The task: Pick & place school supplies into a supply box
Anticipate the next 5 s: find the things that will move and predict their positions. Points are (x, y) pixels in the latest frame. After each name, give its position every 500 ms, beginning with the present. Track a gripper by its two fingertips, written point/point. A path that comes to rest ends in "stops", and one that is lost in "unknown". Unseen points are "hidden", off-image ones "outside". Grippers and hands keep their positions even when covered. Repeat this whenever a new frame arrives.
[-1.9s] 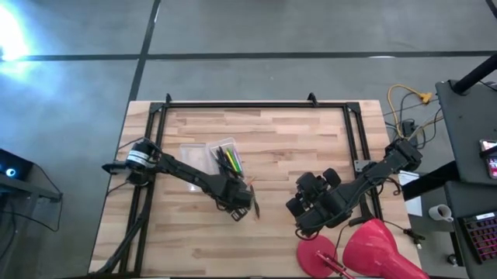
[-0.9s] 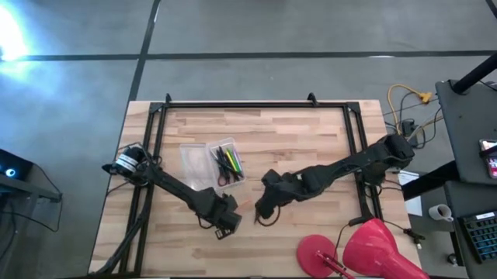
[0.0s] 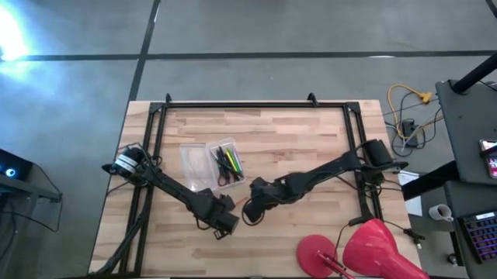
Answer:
robot's right gripper: (252, 207)/(253, 206) (246, 196)/(248, 195) (246, 197)/(247, 196) (246, 199)/(248, 198) (248, 202)/(250, 201) (252, 201)/(254, 200) stops

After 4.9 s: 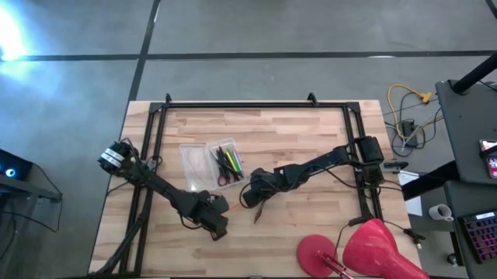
orange pen: (235, 206) (233, 207) (224, 168) (225, 165) (227, 168) (230, 167) (233, 165) stops
dark gray pen: (262, 208) (262, 208) (262, 208) (262, 208) (262, 208) hidden hidden hidden hidden hidden (224, 162)
robot's left gripper: (219, 218)/(220, 218) (220, 216)/(220, 216) (225, 189)/(225, 189) (230, 181)/(230, 181) (229, 183)/(229, 183) (231, 179)/(234, 178) (242, 190)/(243, 193) (236, 198)/(238, 202) (230, 206)/(231, 209) (215, 192)/(216, 196) (213, 188)/(214, 191)
robot's right gripper: (252, 198)/(253, 197) (252, 196)/(254, 195) (267, 165)/(269, 165) (269, 166)/(271, 165) (269, 167)/(271, 166) (271, 180)/(273, 179) (275, 208)/(275, 206) (267, 209)/(261, 201) (265, 208)/(261, 202) (270, 213)/(270, 213) (224, 163)/(225, 163)

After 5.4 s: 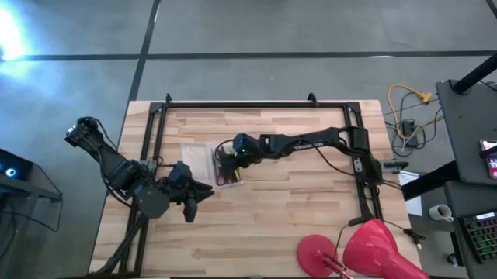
robot's left gripper: (212, 188)/(214, 191) (212, 188)/(214, 191) (212, 186)/(213, 190) (212, 186)/(213, 189) (212, 186)/(213, 189) (212, 187)/(213, 190) (212, 186)/(213, 190) (192, 175)/(195, 177) (171, 172)/(172, 172) (169, 168)/(169, 168) (180, 171)/(180, 171)
robot's right gripper: (226, 166)/(230, 165) (253, 188)/(252, 183) (247, 189)/(246, 185) (241, 188)/(241, 184) (230, 177)/(231, 174) (237, 179)/(235, 175) (226, 170)/(226, 167) (247, 167)/(247, 163) (251, 172)/(253, 168) (251, 166)/(252, 163) (249, 162)/(251, 158)

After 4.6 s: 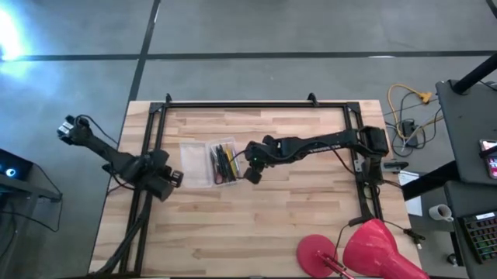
orange pen: (235, 162) (237, 160) (252, 156) (246, 158) (247, 161) (246, 164) (243, 167) stops
dark gray pen: (220, 162) (223, 160) (238, 157) (235, 158) (236, 159) (236, 163) (232, 167) stops
clear plastic supply box: (210, 163) (214, 161) (231, 157) (233, 157) (238, 160) (237, 164) (235, 167) stops
robot's left gripper: (170, 170)/(170, 170) (181, 168)/(181, 168) (205, 159)/(205, 159) (227, 150)/(227, 150) (236, 163)/(236, 163) (237, 171)/(237, 171) (234, 175)/(234, 175) (234, 175)/(234, 175) (236, 174)/(236, 174) (231, 167)/(231, 167) (209, 173)/(209, 173)
robot's right gripper: (250, 164)/(252, 161) (249, 162)/(251, 159) (260, 159)/(263, 158) (254, 165)/(257, 164) (264, 176)/(266, 173) (259, 166)/(262, 164) (252, 167)/(254, 166) (249, 164)/(252, 162) (251, 162)/(254, 161) (268, 150)/(270, 147) (291, 148)/(293, 145)

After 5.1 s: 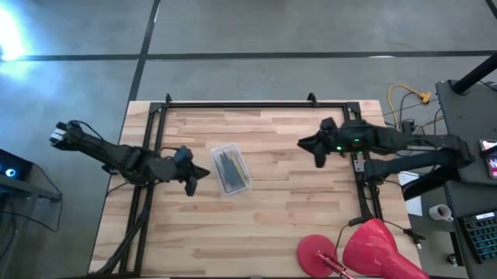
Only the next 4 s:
robot's left gripper: (210, 173)/(210, 173) (213, 174)/(213, 174) (195, 176)/(195, 176) (196, 173)/(196, 173) (200, 173)/(200, 173) (202, 177)/(202, 177) stops
robot's right gripper: (296, 145)/(297, 143) (303, 158)/(302, 156) (316, 160)/(314, 157) (320, 155)/(319, 153) (314, 158)/(314, 155) stops

